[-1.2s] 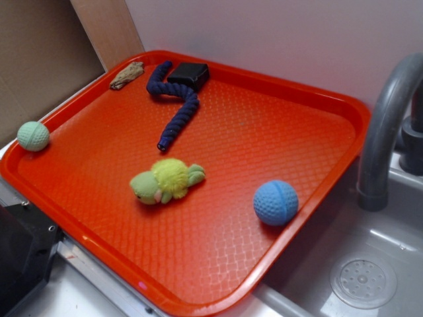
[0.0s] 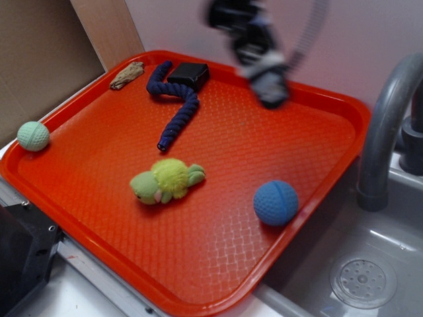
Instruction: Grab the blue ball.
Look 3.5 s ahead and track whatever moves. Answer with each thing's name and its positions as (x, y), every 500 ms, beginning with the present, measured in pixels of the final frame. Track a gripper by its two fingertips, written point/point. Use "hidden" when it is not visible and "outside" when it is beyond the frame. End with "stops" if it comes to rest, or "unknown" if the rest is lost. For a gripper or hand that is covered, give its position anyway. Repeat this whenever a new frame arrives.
blue ball: (276, 203) (276, 203) (276, 203) (276, 203) (276, 203) (277, 204) (281, 203) (182, 135)
robot's right gripper: (286, 72)/(291, 107) (330, 153)/(305, 201) (231, 118)/(202, 174) (245, 156)/(219, 206) (284, 169)/(258, 215) (283, 187)/(254, 232) (297, 205)/(274, 236) (196, 128)/(181, 161)

